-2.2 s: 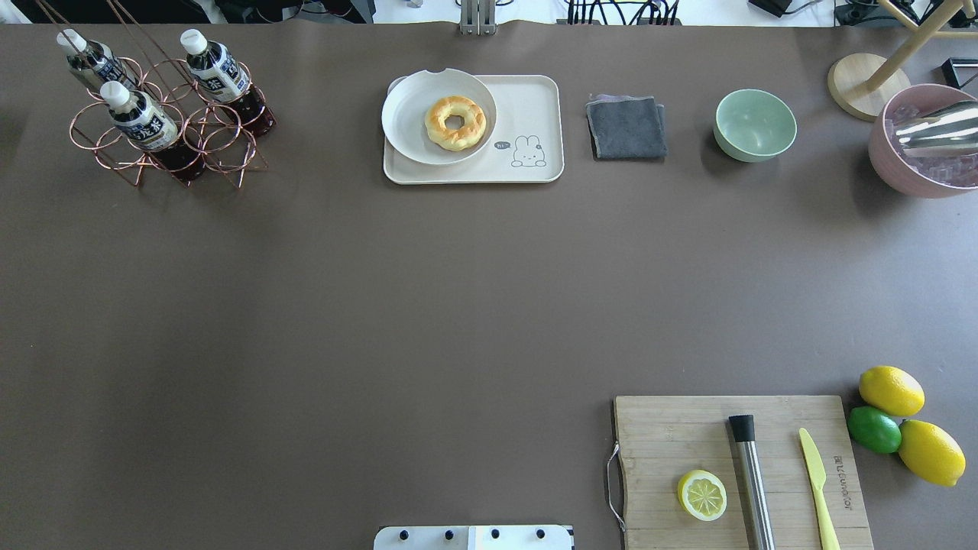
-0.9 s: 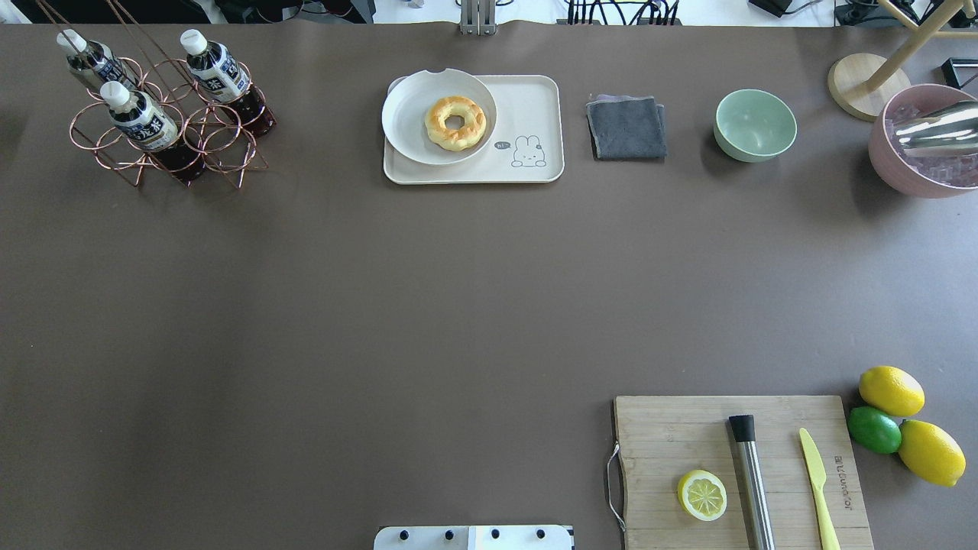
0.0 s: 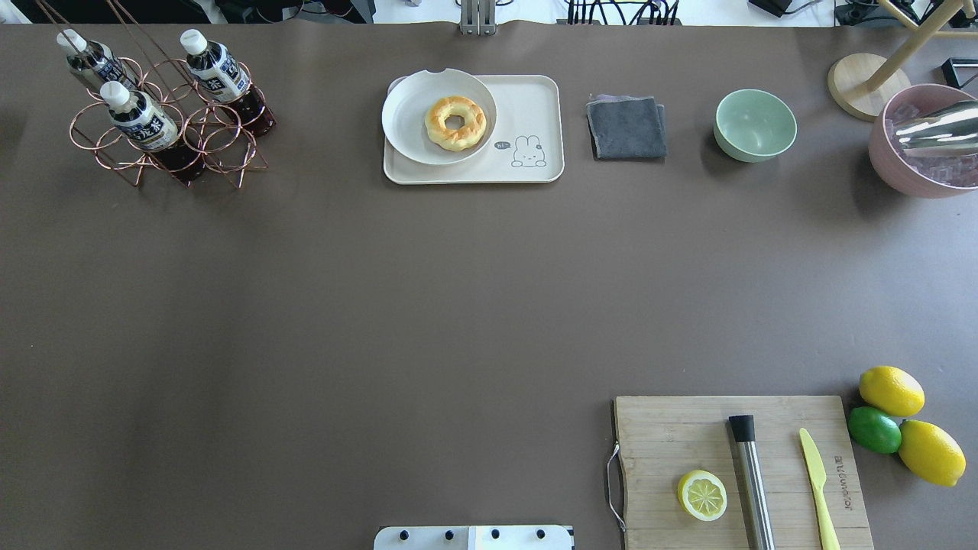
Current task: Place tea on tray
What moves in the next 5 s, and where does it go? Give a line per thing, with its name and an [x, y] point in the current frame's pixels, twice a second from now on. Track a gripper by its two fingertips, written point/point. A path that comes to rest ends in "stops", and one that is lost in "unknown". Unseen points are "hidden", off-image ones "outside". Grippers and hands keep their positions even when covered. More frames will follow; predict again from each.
robot's left gripper: outside outside outside outside outside outside outside outside outside outside/[19, 76] [31, 85]/[94, 86]

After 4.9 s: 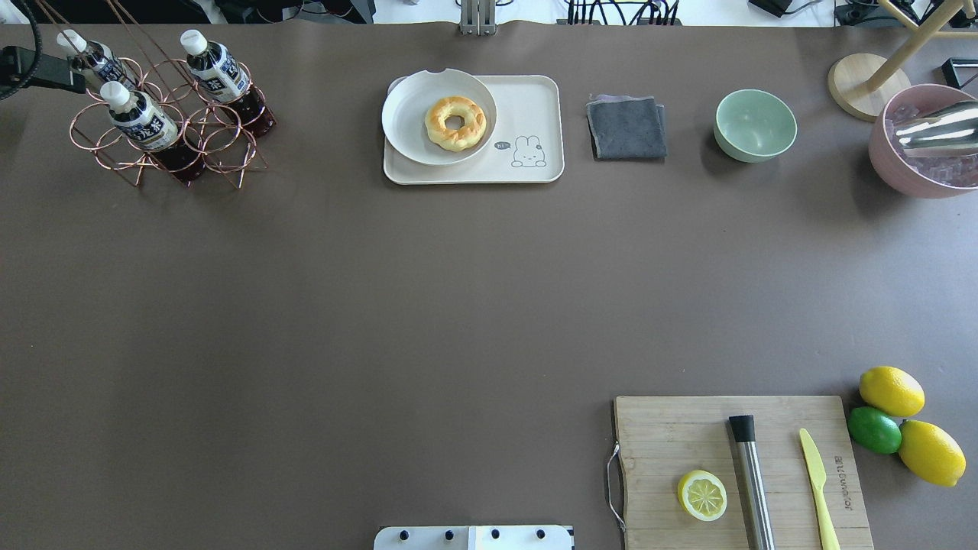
dark tea bottle with white cap: [154, 133] [154, 133] [154, 133] [154, 133] [154, 133] [154, 133] [151, 128] [127, 101] [106, 85] [111, 97] [210, 137]
robot's left gripper: [17, 82]/[82, 83] [55, 80]/[115, 82] [82, 87]/[138, 93] [85, 92]/[140, 101] [96, 90]/[140, 99] [98, 89]/[140, 98] [110, 89]/[132, 93] [75, 43]/[98, 47] [20, 8]/[48, 13] [74, 46]/[103, 47] [309, 120]/[337, 120]

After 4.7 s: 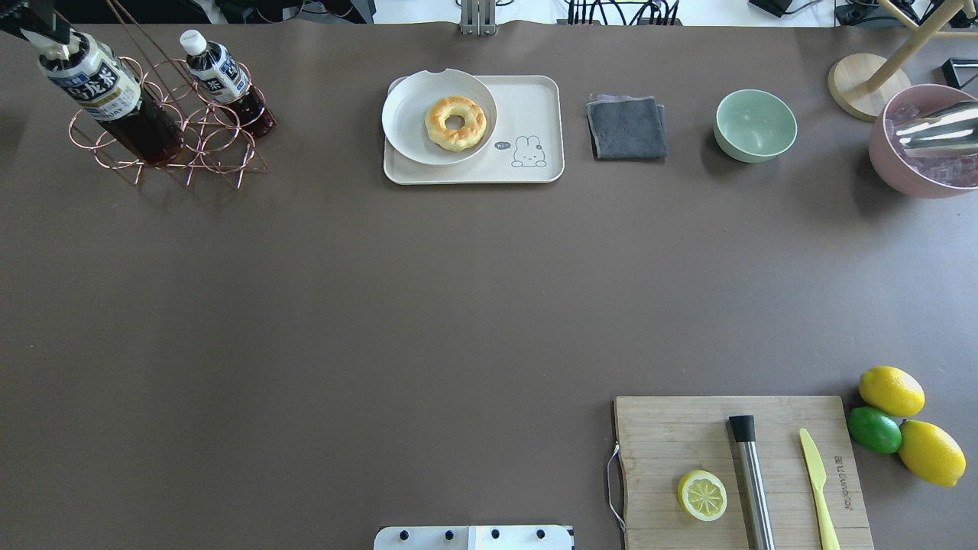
dark tea bottle with white cap: [113, 102] [295, 168] [417, 220] [441, 248] [466, 276] [474, 286] stops
robot's left gripper: [181, 83]/[210, 83] [368, 148]/[395, 149] [439, 219]/[465, 222] [461, 250]/[487, 253] [458, 253]/[482, 256] [437, 241]/[499, 248] [389, 209]/[460, 214] [303, 173]/[373, 173] [222, 145]/[289, 145] [82, 148]/[149, 153] outside
robot's right gripper: outside outside outside outside outside outside outside outside outside [974, 150]/outside [863, 143]/[924, 149]

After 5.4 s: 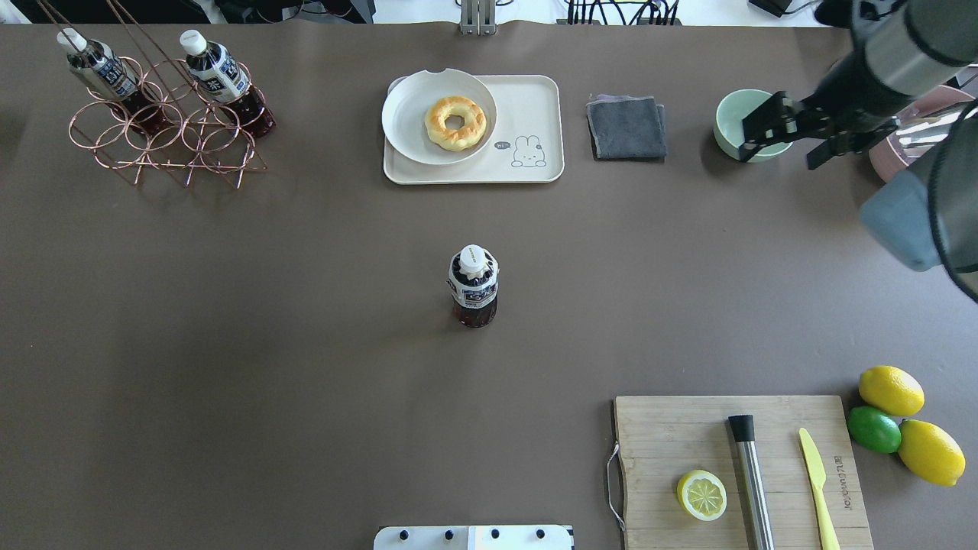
dark tea bottle with white cap: [474, 286] [474, 286] [474, 286] [474, 286] [474, 286] [474, 286] [474, 286] [474, 286] [472, 271] [519, 195] [549, 131]
robot's right gripper: [692, 168]/[756, 173] [525, 226]/[595, 233] [452, 256]/[527, 263] [432, 257]/[497, 260] [446, 256]/[493, 257] [446, 253]/[494, 253] [445, 253]/[492, 253] [458, 254]/[486, 254] [465, 211]/[491, 213] [529, 123]/[554, 123] [563, 54]/[586, 54]

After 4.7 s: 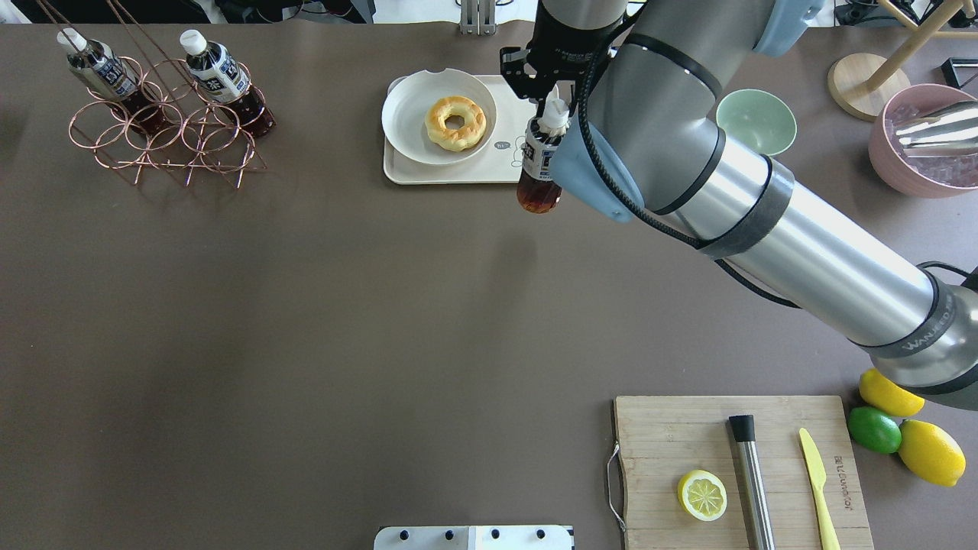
dark tea bottle with white cap: [544, 156] [554, 108] [554, 88] [539, 93] [532, 93] stops
robot's right gripper: [559, 84]/[583, 83] [555, 41]/[577, 41] [542, 44]/[563, 43] [534, 51]/[555, 50] [525, 46]/[563, 45] [524, 28]/[587, 28] [664, 85]/[736, 86] [878, 157]/[959, 137] outside outside outside

